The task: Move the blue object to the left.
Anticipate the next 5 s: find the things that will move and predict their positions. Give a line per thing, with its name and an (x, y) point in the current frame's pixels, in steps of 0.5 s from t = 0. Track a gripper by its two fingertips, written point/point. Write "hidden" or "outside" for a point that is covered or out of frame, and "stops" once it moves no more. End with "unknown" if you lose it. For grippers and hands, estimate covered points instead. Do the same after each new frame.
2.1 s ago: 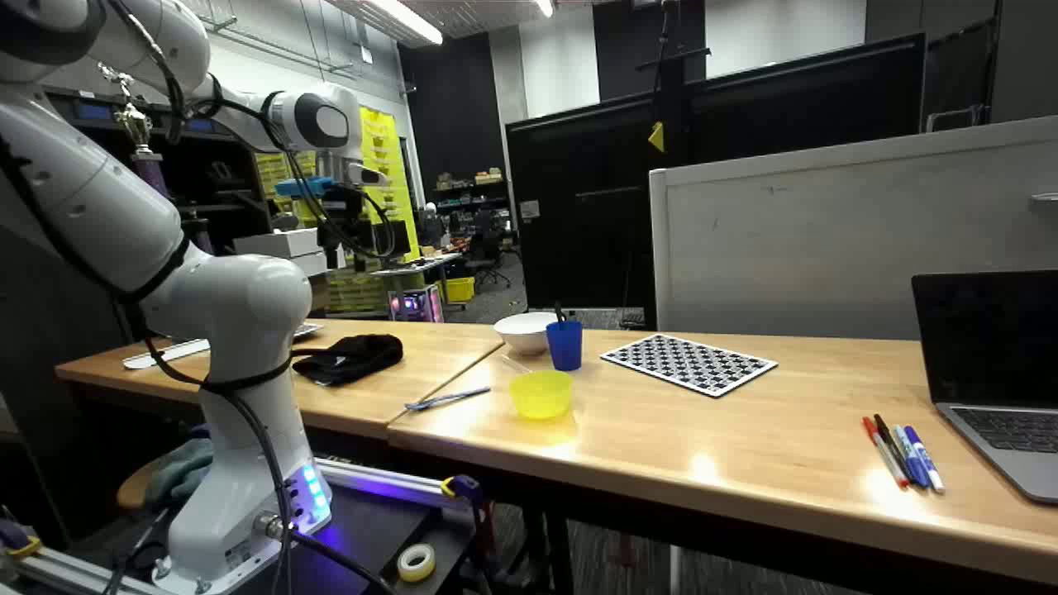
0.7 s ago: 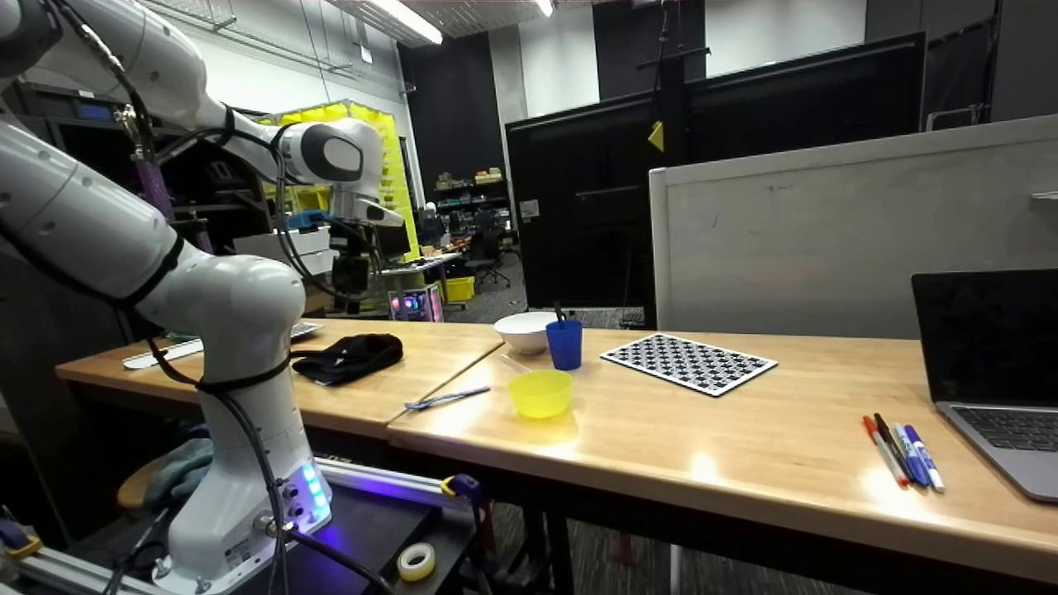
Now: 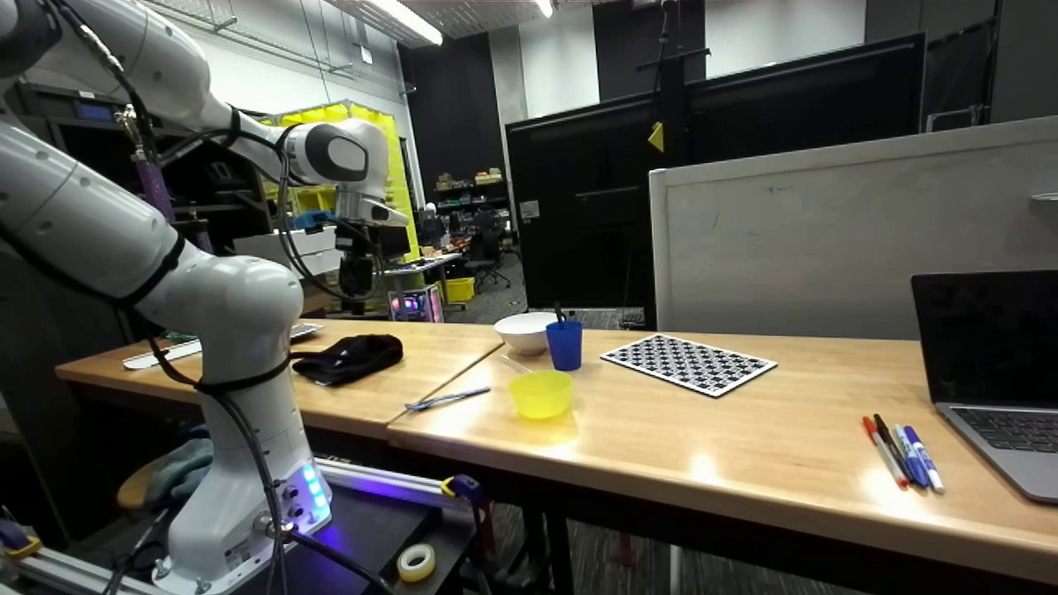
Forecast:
gripper: (358, 315)/(348, 310) (385, 316)/(376, 316) (433, 329)/(420, 332) (462, 349)/(447, 347) (462, 351)/(448, 348) (472, 359)/(456, 352) (456, 389)/(445, 376) (431, 400)/(428, 388) (435, 405)/(433, 394) stops

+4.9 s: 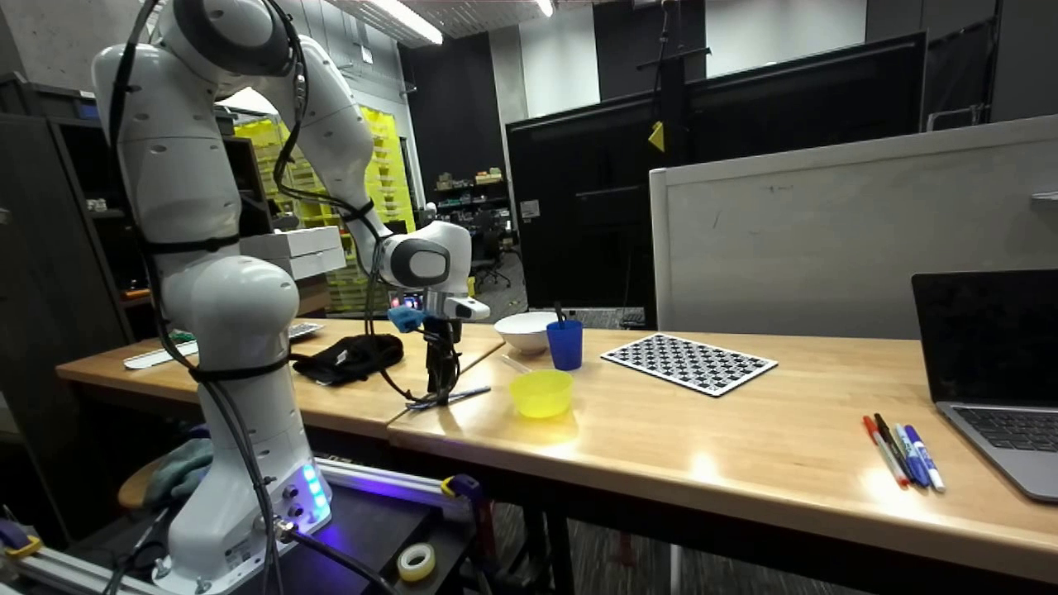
blue plastic utensil: (446, 398) (446, 398) (447, 399) (449, 399) (458, 375) (458, 344) (436, 336) (405, 346) (390, 358) (386, 371) (388, 379)
gripper: (443, 405)/(435, 393) (444, 404)/(440, 394) (444, 404)/(443, 399) (444, 403)/(443, 400) (457, 378)/(455, 376) (463, 341)/(461, 340) (436, 338)/(434, 337) (400, 348)/(398, 347) (387, 360)/(384, 359) (386, 374)/(383, 372) (389, 382)/(385, 379)

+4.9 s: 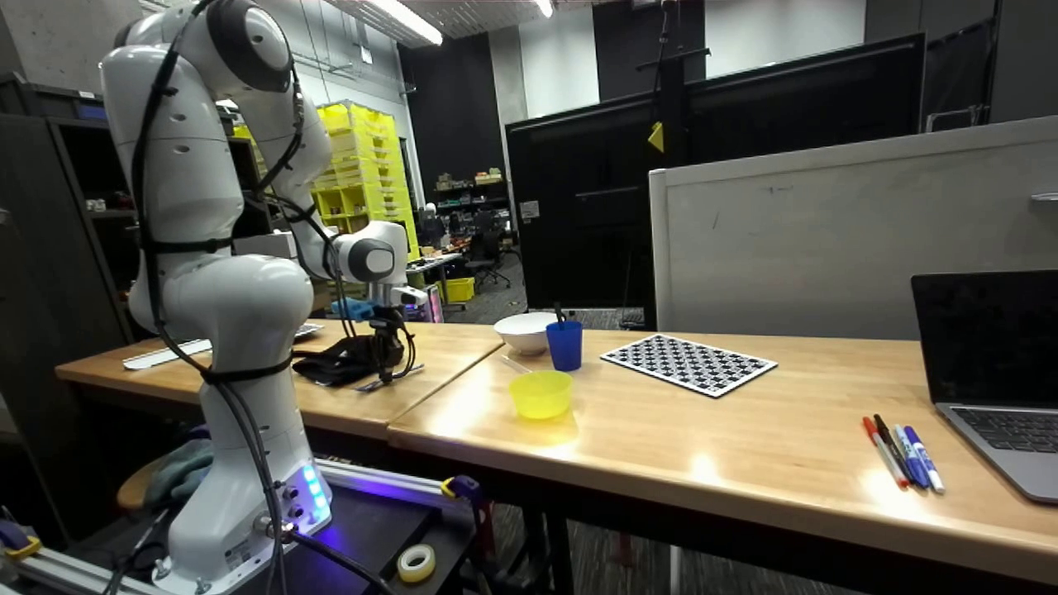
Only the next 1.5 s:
gripper: (388, 381)/(385, 379) (397, 374)/(387, 371) (407, 340)/(395, 338) (429, 322)/(422, 319)

